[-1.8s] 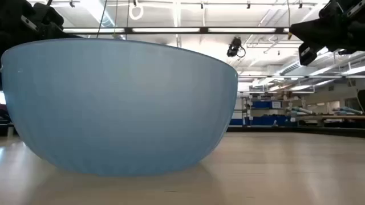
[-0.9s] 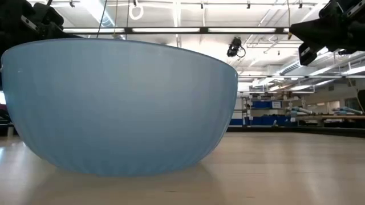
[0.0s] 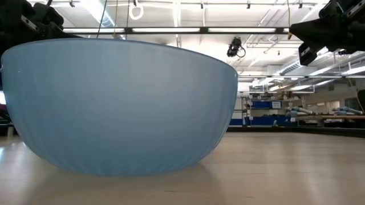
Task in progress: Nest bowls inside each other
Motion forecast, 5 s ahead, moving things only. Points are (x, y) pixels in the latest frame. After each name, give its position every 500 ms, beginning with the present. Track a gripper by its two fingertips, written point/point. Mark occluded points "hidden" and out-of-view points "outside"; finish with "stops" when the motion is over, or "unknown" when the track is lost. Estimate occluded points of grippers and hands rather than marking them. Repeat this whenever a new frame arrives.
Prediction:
light blue bowl: (119, 106) (119, 106) (119, 106) (119, 106) (119, 106) (119, 106) (121, 103) (129, 88) (137, 73) (147, 64) (164, 79)
robot's left gripper: (92, 44)/(92, 44) (92, 35)/(92, 35) (96, 27)/(96, 27) (100, 38)/(100, 38) (102, 43)/(102, 43) (116, 41)/(116, 40) (120, 60)/(122, 48) (120, 72)/(122, 57) (120, 73)/(122, 59) (125, 67)/(127, 52) (132, 69)/(135, 54)
robot's right gripper: (291, 29)/(289, 31) (291, 29)/(289, 31) (291, 29)/(289, 30) (282, 26)/(282, 28) (270, 55)/(270, 55) (236, 68)/(236, 68) (213, 81)/(216, 85) (189, 73)/(196, 99) (177, 104)/(185, 119) (175, 104)/(176, 105) (190, 90)/(190, 90)

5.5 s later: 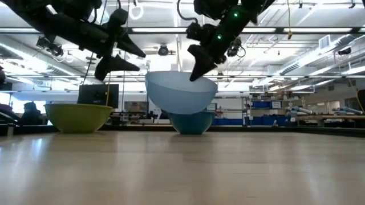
light blue bowl: (181, 93) (181, 83) (176, 79) (141, 77) (103, 94) (78, 108) (79, 113) stops
teal bowl: (191, 122) (191, 122) (191, 122) (191, 122) (191, 122) (191, 122) (191, 122) (191, 122) (191, 122) (189, 120) (180, 108)
robot's left gripper: (140, 69)/(146, 57) (154, 68)/(161, 63) (156, 70)/(158, 69) (122, 77)/(122, 77) (71, 77)/(71, 77) (58, 93)/(64, 94) (64, 90)/(77, 91) (97, 85)/(106, 84) (119, 79)/(128, 76) (122, 88)/(131, 86) (152, 87)/(160, 83)
robot's right gripper: (190, 80)/(191, 80) (190, 70)/(190, 70) (187, 66)/(188, 66) (189, 60)/(194, 62) (195, 69)/(200, 71) (195, 72)/(200, 75) (202, 78)/(207, 81) (202, 88)/(208, 91) (205, 115)/(212, 117) (204, 115)/(205, 116) (193, 95)/(194, 96)

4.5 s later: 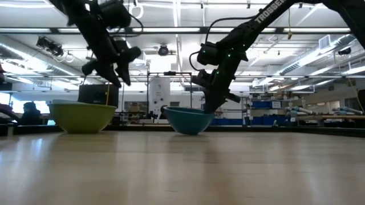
teal bowl: (189, 120) (180, 108) (172, 94) (160, 82) (130, 88) (100, 94) hidden hidden hidden hidden hidden
robot's left gripper: (122, 88)/(131, 86) (152, 87)/(160, 83) (153, 88)/(160, 86) (159, 86)/(159, 86) (132, 91)/(132, 91) (76, 88)/(77, 88) (61, 96)/(71, 98) (82, 89)/(93, 89) (144, 61)/(149, 53) (147, 50)/(150, 38) (9, 67)/outside
robot's right gripper: (204, 115)/(205, 116) (193, 95)/(194, 96) (185, 80)/(185, 81) (185, 68)/(185, 68) (188, 68)/(191, 72) (195, 81)/(199, 85) (199, 86)/(204, 90) (200, 88)/(206, 93) (225, 90)/(232, 94) (309, 59)/(314, 69) (252, 52)/(262, 64)

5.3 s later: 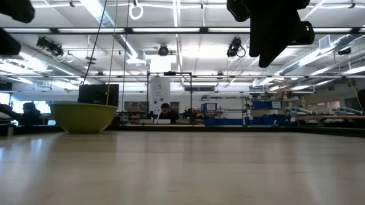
small lime green bowl: hidden hidden hidden hidden hidden hidden hidden (42, 128) (49, 125) (58, 124) (66, 118)
robot's left gripper: outside outside outside outside outside outside outside (54, 103)/(53, 100) (58, 76)/(58, 69) (51, 71)/(50, 65) (50, 71)/(49, 65)
robot's right gripper: (253, 60)/(262, 69) (258, 59)/(264, 69) (211, 59)/(222, 70) (124, 70)/(135, 83) (44, 70)/(56, 85) outside/(14, 88) (85, 90)/(99, 98) (111, 80)/(123, 87) (92, 114)/(106, 120) (100, 116)/(101, 117) (96, 116)/(104, 120)

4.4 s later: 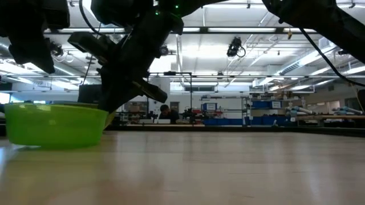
small lime green bowl: (56, 125) (64, 120) (73, 114) (84, 84) (107, 76) (103, 85) (94, 103) hidden hidden hidden hidden
robot's left gripper: (53, 72)/(51, 65) (50, 71)/(49, 65) (50, 71)/(50, 65) (71, 78)/(74, 73) (99, 79)/(100, 79) (87, 85)/(87, 85) (78, 102)/(79, 103) (72, 104)/(80, 104) (81, 81)/(90, 81) (102, 62)/(108, 58) (114, 55)/(117, 48)
robot's right gripper: (100, 116)/(100, 117) (96, 114)/(104, 118) (102, 123)/(102, 124) (109, 81)/(109, 81) (124, 69)/(126, 70) (156, 61)/(162, 63) (165, 68)/(169, 72) (168, 70)/(172, 74) (175, 71)/(180, 77) (172, 79)/(179, 83) (193, 95)/(203, 98)

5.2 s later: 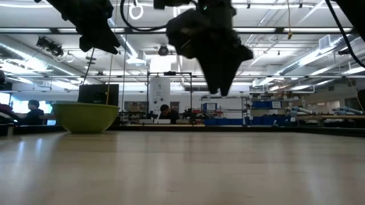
small red bowl: hidden hidden hidden hidden hidden hidden (221, 109) (206, 100) (190, 91) (174, 89) (128, 90)
robot's left gripper: (117, 53)/(119, 47) (130, 51)/(132, 44) (133, 54)/(133, 44) (136, 59)/(136, 50) (136, 59)/(136, 50) (134, 63)/(135, 54) (136, 69)/(140, 61) (156, 75)/(162, 68) (168, 80)/(175, 75) (166, 84)/(169, 82) (125, 80)/(125, 80)
robot's right gripper: (214, 95)/(224, 97) (261, 51)/(270, 55) outside outside outside outside (240, 107)/(241, 108) (207, 89)/(208, 89) (200, 92)/(200, 92) (190, 85)/(191, 86) (191, 86)/(198, 93)

